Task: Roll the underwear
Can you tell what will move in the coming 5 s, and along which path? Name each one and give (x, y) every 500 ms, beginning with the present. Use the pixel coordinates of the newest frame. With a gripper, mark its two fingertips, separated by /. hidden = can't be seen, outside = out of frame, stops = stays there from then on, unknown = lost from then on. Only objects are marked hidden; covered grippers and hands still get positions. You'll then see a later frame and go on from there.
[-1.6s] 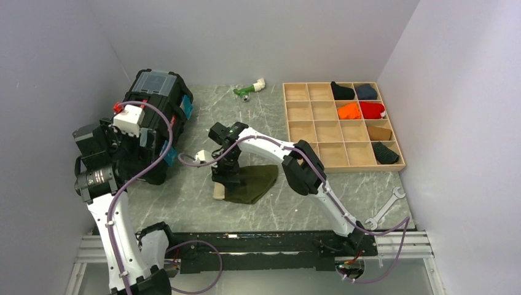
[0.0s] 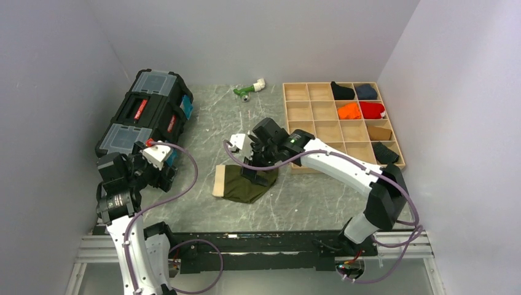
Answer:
robot's left gripper: (156, 154)/(177, 170) (155, 159)/(176, 172) (155, 158)/(176, 170) (155, 158)/(176, 170) (159, 162)/(178, 177) (175, 177)/(187, 196) (193, 179)/(197, 201) (216, 185)/(214, 202) (220, 187)/(217, 200) (218, 188)/(217, 195) (217, 193)/(217, 193)
robot's right gripper: (252, 183)/(257, 160) (252, 198)/(254, 179) (248, 207)/(248, 193) (249, 205)/(249, 196) (249, 201)/(249, 200) (250, 196)/(250, 196) (250, 189)/(250, 189) stops

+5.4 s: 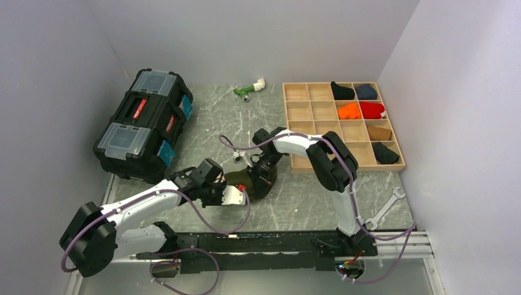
olive green underwear with beige waistband: (248, 180) (247, 182) (248, 181) (248, 179) (247, 178) (248, 176) (251, 173) stops
robot's left gripper: (221, 200)/(221, 200) (219, 210)/(219, 210) (219, 203)/(219, 203) (219, 198)/(219, 198) (219, 194)/(219, 194) (221, 192)/(221, 192) (220, 184)/(221, 190) (219, 169)/(224, 188) (229, 167)/(233, 189) (229, 172)/(233, 189) (226, 179)/(229, 192)
robot's right gripper: (256, 197)/(256, 197) (252, 188)/(252, 187) (253, 180)/(253, 180) (253, 174)/(253, 174) (252, 173)/(253, 172) stops

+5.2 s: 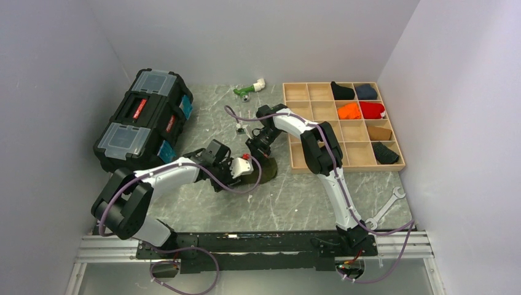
olive green underwear with beige waistband: (253, 172) (250, 172) (249, 173) (248, 173) (247, 174) (247, 174) (246, 174) (245, 174) stops
robot's left gripper: (225, 178)/(227, 188) (222, 179)/(223, 182) (222, 180)/(222, 181) (222, 181)/(222, 182) (222, 180)/(224, 185) (219, 178)/(222, 184) (221, 175)/(225, 181) (222, 179)/(222, 180) (219, 184)/(220, 185) stops

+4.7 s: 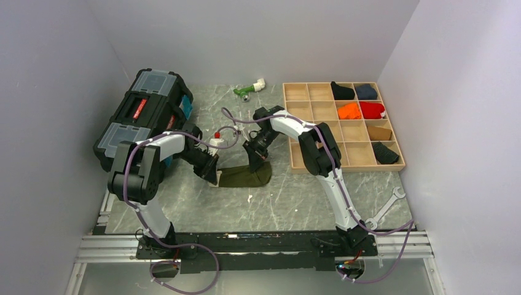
robot's left gripper: (216, 183)/(216, 183) (216, 183)/(216, 183) (216, 183)/(216, 183) (216, 183)/(217, 183) (216, 183)/(217, 183) (216, 183)/(217, 183) (215, 183)/(216, 184) (213, 181)/(217, 185) (209, 180)/(214, 184) (204, 175)/(209, 180) (215, 175)/(218, 179)
robot's right gripper: (251, 172)/(251, 171) (251, 168)/(252, 167) (250, 170)/(250, 170) (241, 177)/(241, 177) stops

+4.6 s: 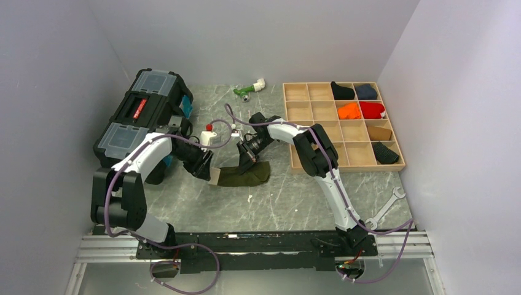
robot's left gripper: (206, 174)/(210, 179) (217, 175)/(220, 178) (216, 174)/(218, 176) (213, 177)/(216, 180) (214, 177)/(217, 179) (214, 177)/(217, 179) (215, 172)/(218, 175) stops
robot's right gripper: (239, 173)/(239, 173) (239, 173)/(239, 173) (239, 173)/(239, 173) (239, 171)/(239, 171) (239, 171)/(240, 171) (240, 171)/(240, 171) (240, 171)/(240, 171) (240, 171)/(241, 171) (241, 171)/(241, 171) (241, 171)/(242, 169) (245, 165)/(246, 161)

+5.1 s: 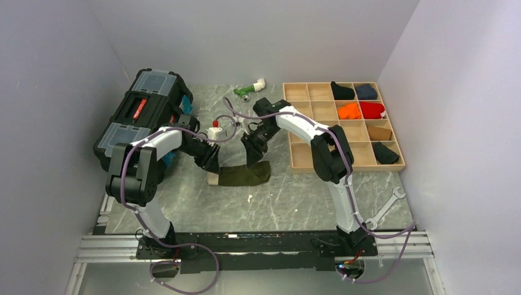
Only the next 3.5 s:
olive green underwear with beige waistband: (241, 175) (241, 173) (240, 171) (243, 165) stops
robot's left gripper: (217, 169)/(221, 172) (214, 163)/(218, 167) (203, 162)/(208, 168) (195, 164)/(201, 173) (184, 157)/(195, 168) (171, 152)/(190, 165) (172, 151)/(191, 165) (175, 146)/(193, 160)
robot's right gripper: (248, 167)/(249, 163) (258, 179)/(260, 176) (261, 170)/(263, 166) (260, 148)/(262, 141) (240, 147)/(242, 139) (216, 165)/(218, 159) (215, 172)/(217, 168) (224, 184)/(224, 181)

